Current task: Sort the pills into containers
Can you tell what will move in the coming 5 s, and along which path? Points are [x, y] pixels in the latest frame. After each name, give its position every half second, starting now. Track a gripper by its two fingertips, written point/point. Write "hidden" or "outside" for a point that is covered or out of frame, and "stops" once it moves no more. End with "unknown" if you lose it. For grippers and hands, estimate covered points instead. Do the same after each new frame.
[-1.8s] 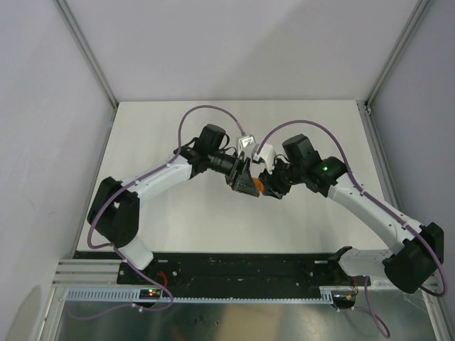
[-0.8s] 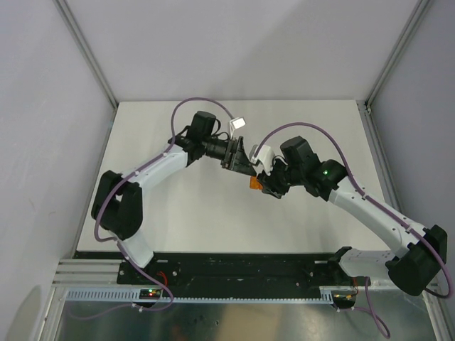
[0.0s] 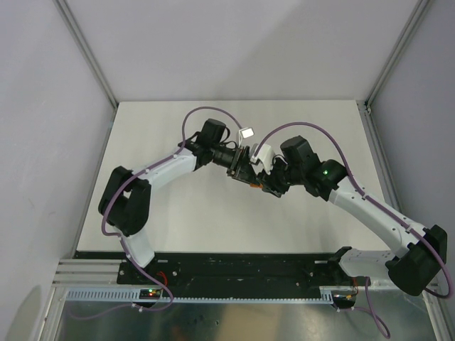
orange pill box: [257, 183] [257, 183] [257, 183] [257, 181] [257, 180] [257, 179] [257, 179] [255, 177] [250, 175] [243, 173] [242, 175]
robot's left gripper: [257, 185]/[260, 184] [257, 186]/[259, 185] [258, 185]/[260, 185] [261, 184]/[262, 183] [259, 181]/[260, 181] [257, 181]/[259, 181] [257, 182]/[258, 182] [258, 182]/[259, 183] [246, 173]/[248, 174] [242, 175]/[245, 175] [241, 178]/[243, 177]
robot's right gripper: [263, 188]/[268, 178] [264, 189]/[269, 179] [264, 190]/[269, 180] [261, 194]/[270, 173] [266, 180]/[275, 162] [262, 183]/[267, 171] [262, 185]/[263, 181] [261, 188]/[264, 177] [269, 178]/[278, 162] [283, 170]/[301, 153] [284, 175]/[303, 160]

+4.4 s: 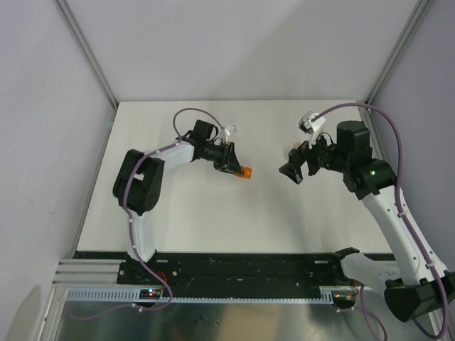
orange pill box: [243, 172] [242, 175] [241, 176] [240, 176] [240, 177] [239, 177] [241, 178] [247, 179] [252, 180] stops
robot's left gripper: [241, 174]/[244, 174] [241, 179]/[244, 178] [238, 178]/[241, 177] [237, 178]/[241, 177] [237, 178]/[240, 177] [236, 179]/[239, 178] [238, 171]/[240, 171] [250, 180]/[251, 181] [252, 182]/[253, 183] stops
robot's right gripper: [280, 168]/[298, 151] [284, 174]/[303, 159] [284, 179]/[302, 164] [284, 180]/[302, 165] [284, 180]/[303, 165] [284, 181]/[302, 166] [273, 179]/[287, 163] [259, 188]/[266, 174] [255, 189]/[257, 182] [256, 191]/[256, 188] [256, 190]/[257, 187]

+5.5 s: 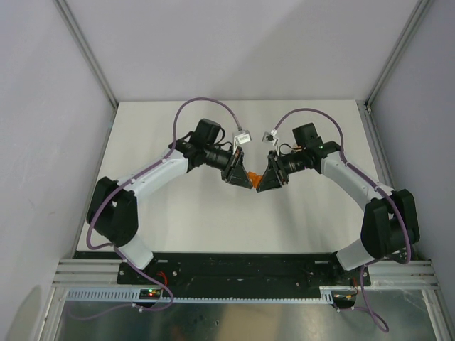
orange pill box: [255, 180] [255, 180] [254, 179] [249, 179] [240, 182] [238, 180] stops
robot's left gripper: [251, 185]/[252, 187] [252, 185]/[252, 187] [252, 185]/[253, 187] [244, 180]/[245, 181] [236, 187]/[238, 187] [232, 185]/[239, 182] [223, 180]/[236, 179] [199, 168]/[217, 175] [172, 157]/[194, 167] [146, 158]/[173, 164] [146, 169]/[173, 172]
robot's right gripper: [257, 189]/[258, 186] [257, 188]/[258, 186] [257, 188]/[260, 180] [265, 181]/[273, 170] [270, 182]/[279, 170] [270, 183]/[280, 171] [273, 185]/[284, 172] [284, 179]/[300, 165] [302, 172]/[324, 162] [312, 178]/[337, 170] [315, 182]/[341, 174]

